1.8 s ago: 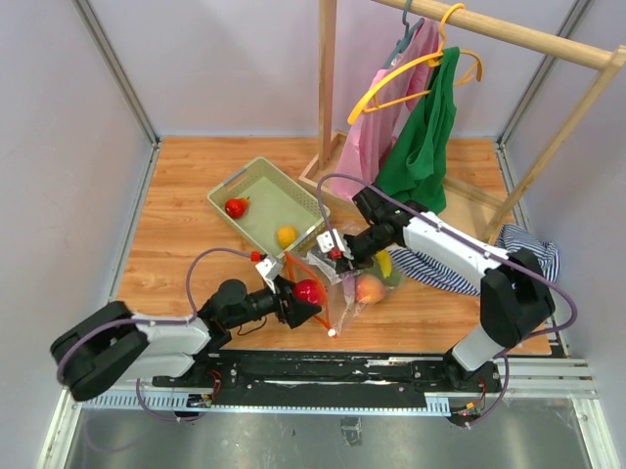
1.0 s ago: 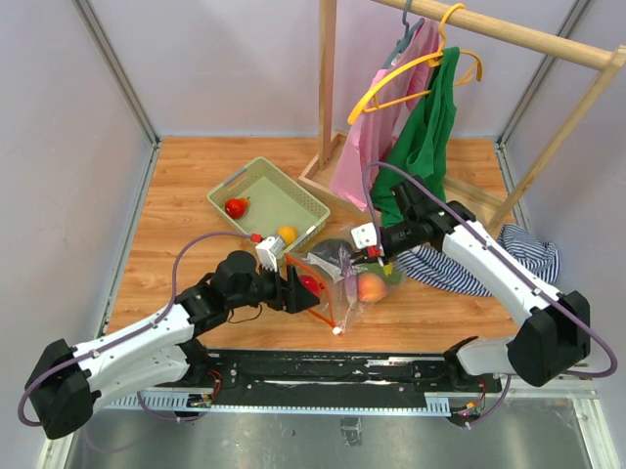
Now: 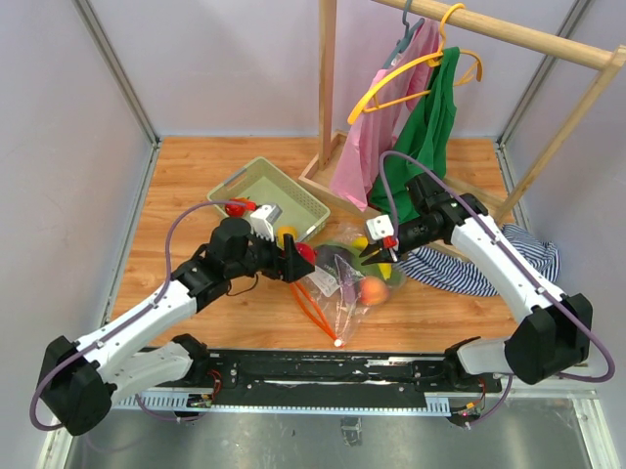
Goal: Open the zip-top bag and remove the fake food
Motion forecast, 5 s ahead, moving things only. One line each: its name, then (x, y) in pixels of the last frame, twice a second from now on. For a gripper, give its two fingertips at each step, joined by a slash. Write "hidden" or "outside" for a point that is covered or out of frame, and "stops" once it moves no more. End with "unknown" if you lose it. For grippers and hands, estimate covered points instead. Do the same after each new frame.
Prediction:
round dark red fruit: (303, 255) (287, 223) (273, 213) (263, 209) hidden (280, 213) (279, 208) (258, 212) stops
robot's left gripper: (294, 260)/(313, 267) (279, 231)/(300, 232) (262, 221)/(285, 218) (251, 218)/(276, 214) (244, 218)/(269, 211) (235, 217)/(266, 207) (236, 215)/(267, 205) (248, 222)/(277, 215) (270, 233)/(292, 234) (286, 265)/(292, 265) (287, 292)/(292, 292)
robot's right gripper: (362, 263)/(360, 257) (362, 263)/(360, 256) (364, 261)/(361, 254) (364, 261)/(361, 254) (364, 261)/(361, 253) (364, 262)/(361, 252) (364, 262)/(361, 252) (364, 263)/(361, 252) (367, 269)/(361, 252) (369, 282)/(359, 256) (363, 281)/(354, 257)

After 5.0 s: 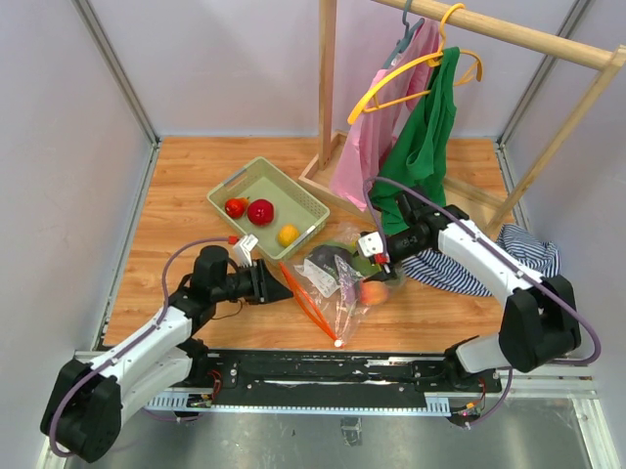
purple eggplant: (347, 282) (347, 282) (340, 285) (333, 285) (329, 284) (328, 283) (328, 283) (323, 286) (314, 292) (305, 297) (296, 301)
robot's left gripper: (288, 294)/(293, 293) (301, 304)/(306, 304) (307, 300)/(314, 299) (318, 302)/(328, 301) (321, 297)/(333, 298) (327, 288)/(341, 294) (329, 287)/(335, 290) (324, 295)/(330, 297) (315, 303)/(322, 305) (299, 313)/(306, 315) (290, 315)/(298, 317)
robot's right gripper: (363, 281)/(353, 257) (356, 282)/(349, 264) (354, 282)/(349, 270) (347, 284)/(345, 280) (340, 286)/(340, 284) (338, 286)/(337, 285) (337, 284)/(337, 283) (346, 275)/(346, 273) (349, 274)/(348, 271) stops

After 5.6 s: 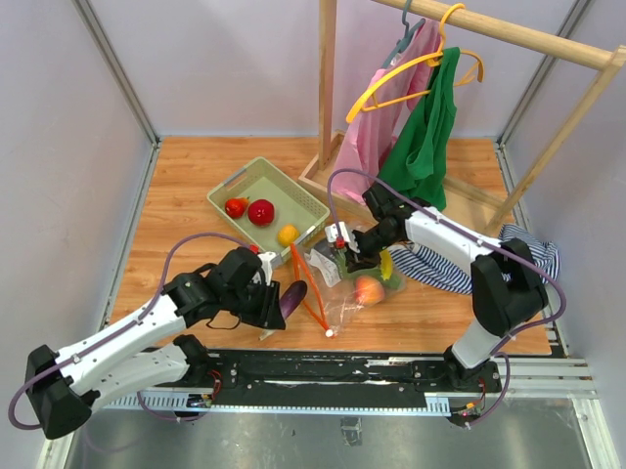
round dark red fruit: (260, 212) (260, 212) (260, 212) (260, 212) (260, 212) (260, 212) (260, 212) (260, 212) (260, 212) (276, 211) (291, 212)
purple eggplant: (286, 306) (280, 285) (273, 240) (266, 221) (259, 210) hidden hidden hidden hidden hidden (273, 211)
robot's left gripper: (277, 323)/(285, 325) (271, 306)/(279, 308) (267, 260)/(276, 261) (260, 236)/(268, 235) (261, 230)/(268, 228) (251, 228)/(259, 226) (242, 220)/(251, 218) (240, 213)/(249, 211) (239, 202)/(248, 201) (226, 197)/(256, 197) (231, 195)/(264, 193)

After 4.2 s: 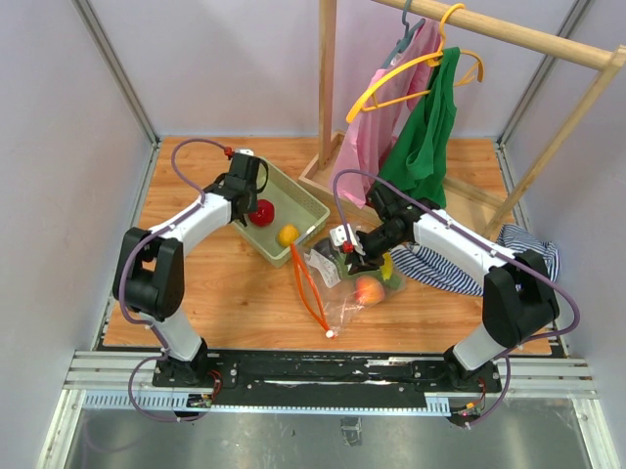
round dark red fruit: (260, 212) (289, 210) (287, 214) stops
peach: (369, 289) (369, 290) (369, 291) (368, 292) (368, 292) (367, 292) (365, 292) (362, 294) (355, 300) (348, 303) (345, 296)
robot's left gripper: (236, 204)/(247, 204) (221, 192)/(255, 191) (247, 211)/(273, 213) (268, 245)/(282, 252) (291, 277)/(296, 279) (298, 295)/(303, 295) (304, 297)/(308, 297) (313, 299)/(319, 299) (318, 300)/(323, 300) (324, 304)/(332, 304) (325, 302)/(333, 303)
robot's right gripper: (349, 273)/(346, 265) (349, 273)/(345, 265) (350, 279)/(344, 265) (365, 295)/(348, 270) (381, 307)/(365, 281) (380, 302)/(368, 278) (380, 299)/(369, 277) (378, 297)/(369, 279) (372, 294)/(370, 290) (367, 299)/(364, 293) (369, 301)/(359, 280)

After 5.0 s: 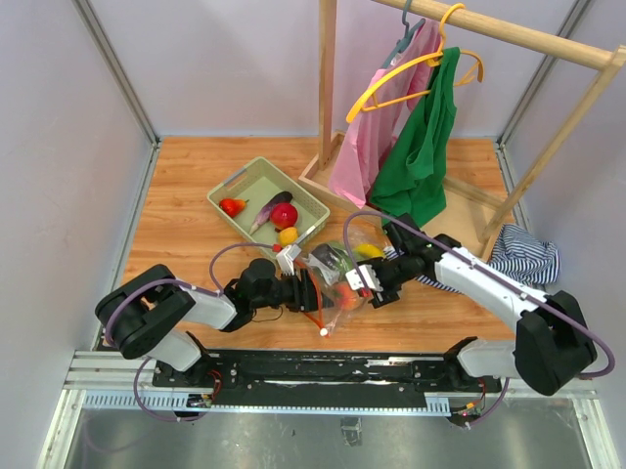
peach: (345, 296) (342, 298) (340, 298) (336, 296) (335, 296) (333, 296) (330, 296) (328, 300) (319, 297) (305, 274) (291, 247)
green leafy vegetable: (357, 266) (361, 268) (363, 271) (364, 273) (365, 275) (366, 276) (365, 274) (366, 271) (367, 270) (364, 269) (359, 269)
robot's left gripper: (325, 302)/(333, 303) (326, 299)/(338, 300) (328, 301)/(341, 301) (330, 299)/(345, 300) (333, 299)/(351, 301) (335, 298)/(349, 300) (331, 299)/(345, 301) (325, 296)/(339, 299) (310, 294)/(327, 298) (298, 274)/(318, 281) (284, 255)/(305, 263)
robot's right gripper: (369, 301)/(359, 280) (362, 301)/(356, 287) (357, 297)/(357, 296) (357, 298)/(356, 297) (356, 300)/(356, 299) (356, 300)/(356, 299) (358, 296)/(357, 295) (362, 291)/(361, 290) (365, 287)/(364, 286) (369, 286)/(368, 284) (373, 291)/(371, 288)

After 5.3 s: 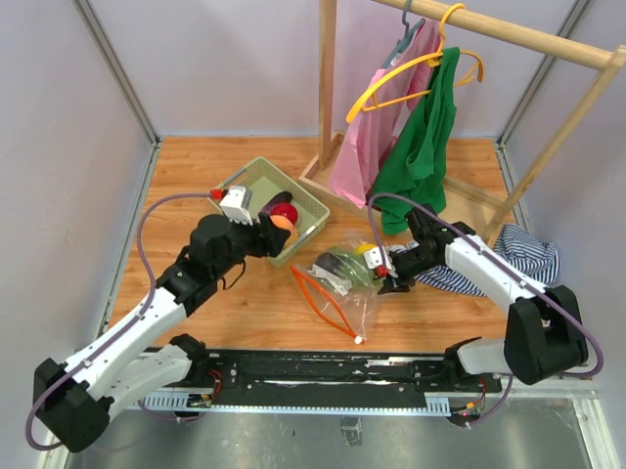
peach: (283, 231) (265, 204) (254, 190) (249, 196) stops
robot's left gripper: (267, 226)/(288, 230) (251, 201)/(270, 198) (244, 191)/(261, 182) (229, 191)/(254, 174) (229, 207)/(253, 188) (247, 221)/(266, 209) (282, 253)/(289, 254) (295, 296)/(298, 297) (309, 309)/(312, 309) (318, 301)/(322, 301) (323, 301)/(327, 301)
robot's right gripper: (378, 293)/(374, 280) (386, 290)/(380, 271) (396, 283)/(393, 265) (397, 282)/(394, 265) (394, 281)/(390, 256) (393, 287)/(388, 247) (385, 290)/(379, 252) (374, 292)/(367, 259) (375, 291)/(371, 264) (374, 288)/(370, 266) (370, 291)/(366, 273)

